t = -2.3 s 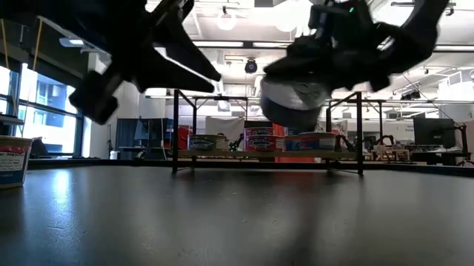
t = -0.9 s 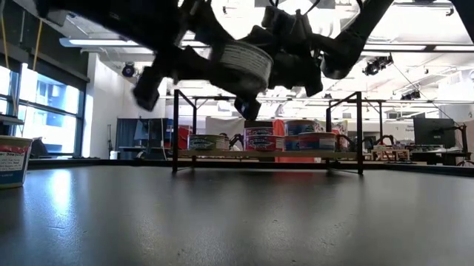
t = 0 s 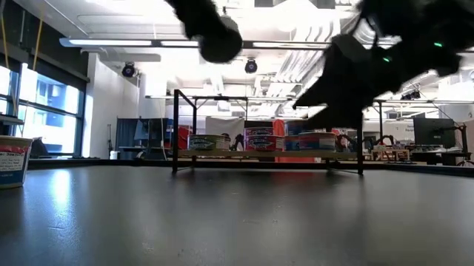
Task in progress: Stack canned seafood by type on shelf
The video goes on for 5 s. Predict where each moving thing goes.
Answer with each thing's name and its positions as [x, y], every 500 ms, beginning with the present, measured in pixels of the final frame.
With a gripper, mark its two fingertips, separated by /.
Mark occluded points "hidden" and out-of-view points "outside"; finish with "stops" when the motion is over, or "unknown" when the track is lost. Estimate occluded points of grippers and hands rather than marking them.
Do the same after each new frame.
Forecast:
green tuna can: [221, 41] [216, 98] [214, 125] [215, 133] stops
left gripper: [224, 44]/[228, 31] [219, 102]/[223, 92] [216, 129]/[221, 122] [216, 136]/[221, 132] [213, 133]/[222, 129] [213, 131]/[221, 123] [205, 114]/[212, 108] [197, 98]/[202, 93] outside outside outside
right gripper: [302, 127]/[293, 106] [310, 129]/[298, 114] [313, 130]/[301, 117] [313, 130]/[301, 117] [313, 130]/[301, 117] [313, 130]/[301, 117] [354, 127]/[345, 117] [395, 123]/[388, 117] [383, 119]/[378, 115] [344, 117]/[340, 112] [330, 122]/[326, 116]

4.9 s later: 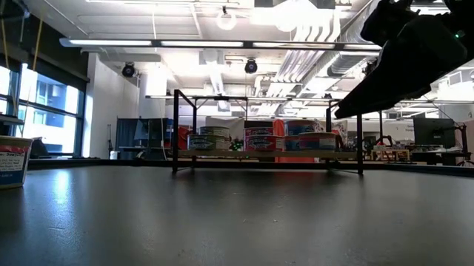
left gripper: outside outside outside [125, 161]/[129, 158] [109, 168]/[113, 165] [110, 174]/[113, 171] [122, 165]/[126, 161] [141, 174]/[144, 170] [146, 115]/[150, 112] [151, 148]/[160, 140] [161, 164]/[170, 156]
right gripper: [338, 119]/[334, 114] [300, 132]/[296, 127] [261, 145]/[258, 140] [220, 164]/[217, 160] [207, 177]/[203, 173] [216, 180]/[210, 176] [228, 170]/[224, 166] [200, 167]/[196, 163] [213, 178]/[208, 173] [209, 173]/[205, 169] [218, 156]/[214, 151]

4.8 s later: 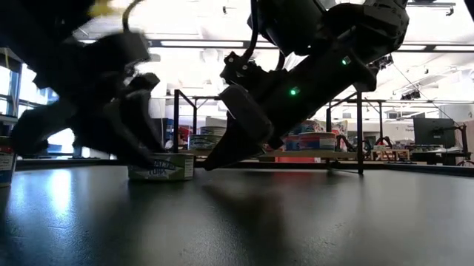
green tuna can: [161, 166] [180, 164] [205, 151] [210, 149] [208, 146] [207, 146] [207, 146] [217, 108] [221, 106] [212, 119] [207, 124]
left gripper: [153, 168]/[166, 157] [177, 155]/[182, 150] [207, 132]/[212, 127] [215, 124]/[220, 118] [219, 105]/[224, 100] [211, 120]/[218, 111] [204, 134]/[212, 122] [214, 103]/[219, 90] [222, 104]/[226, 94] [216, 120]/[219, 110] [211, 127]/[214, 117]
right gripper: [207, 171]/[203, 166] [232, 141]/[226, 133] [245, 148]/[232, 126] [230, 174]/[231, 140] [222, 168]/[232, 138] [229, 168]/[236, 141] [236, 168]/[239, 144] [313, 166]/[310, 148] [357, 130]/[356, 113] [357, 116]/[358, 101] [354, 115]/[356, 99]

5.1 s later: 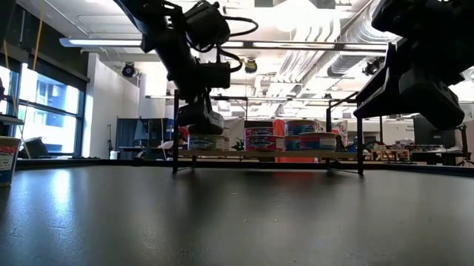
red tuna can: hidden hidden hidden hidden hidden hidden [378, 171] [344, 170] [311, 170] [298, 170] [254, 170]
left gripper: [210, 128]/[213, 117] [218, 119]/[220, 104] [227, 100]/[232, 96] [217, 106]/[221, 101] [228, 102]/[232, 95] [239, 99]/[243, 89] [250, 95]/[253, 83] [250, 96]/[254, 84] [250, 103]/[254, 93] [248, 135]/[254, 127] [240, 155]/[251, 141]
right gripper: [353, 115]/[355, 99] [353, 115]/[355, 99] outside outside outside outside [401, 106]/[369, 95] [415, 117]/[373, 109] [404, 130]/[363, 121] [346, 166]/[337, 160] [303, 128]/[297, 122]

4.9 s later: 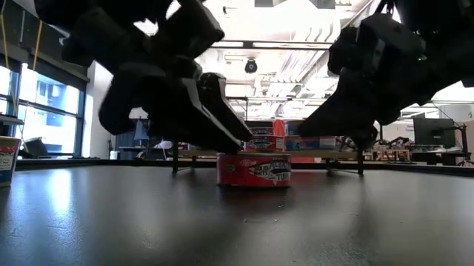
red tuna can: [254, 170] [256, 169] [247, 159] [233, 139] [205, 160] [198, 168] [204, 167] [205, 167] [211, 165] [226, 144] [218, 136]
left gripper: [241, 151]/[253, 137] [235, 168]/[243, 154] [237, 144]/[242, 135] [226, 106]/[231, 99] [214, 118]/[218, 113] [185, 147]/[194, 139] [187, 151]/[196, 141] [181, 168]/[190, 155] [203, 156]/[210, 150] [217, 128]/[222, 120] [206, 115]/[211, 107]
right gripper: [304, 137]/[298, 131] [299, 95]/[295, 88] [295, 110]/[280, 95] [285, 134]/[269, 109] [252, 155]/[245, 131] [242, 168]/[240, 146] [253, 131]/[252, 111] [261, 108]/[261, 90] [258, 123]/[252, 104] [248, 124]/[241, 103] [232, 150]/[233, 113]

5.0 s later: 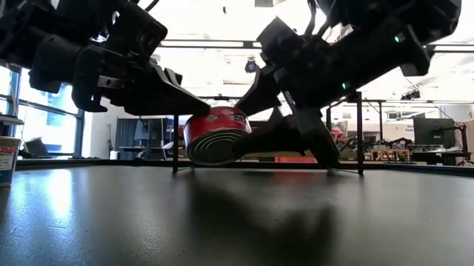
red tuna can: [218, 136] [230, 140] [263, 106] [262, 118] [263, 130] [269, 142] [278, 152] [297, 157] [311, 165] [315, 167] [315, 167]
red tuna can: hidden [264, 143] [264, 143] [263, 143] [263, 143] [263, 143] [262, 145] [258, 153] [256, 163] stops
left gripper: [206, 115]/[211, 107] [205, 116]/[210, 112] [184, 143]/[188, 137] [182, 140]/[186, 134] [181, 117]/[184, 111] [179, 64]/[182, 58] [179, 29]/[182, 22] [187, 66]/[191, 59] [189, 86]/[194, 80] [217, 100]/[222, 93] [230, 118]/[234, 112]
right gripper: [232, 150]/[233, 113] [244, 145]/[247, 120] [268, 109]/[270, 94] [266, 123]/[268, 108] [266, 134]/[268, 120] [268, 140]/[271, 128] [275, 141]/[278, 132] [299, 123]/[296, 118] [338, 150]/[331, 142] [331, 172]/[324, 161] [283, 154]/[281, 141]

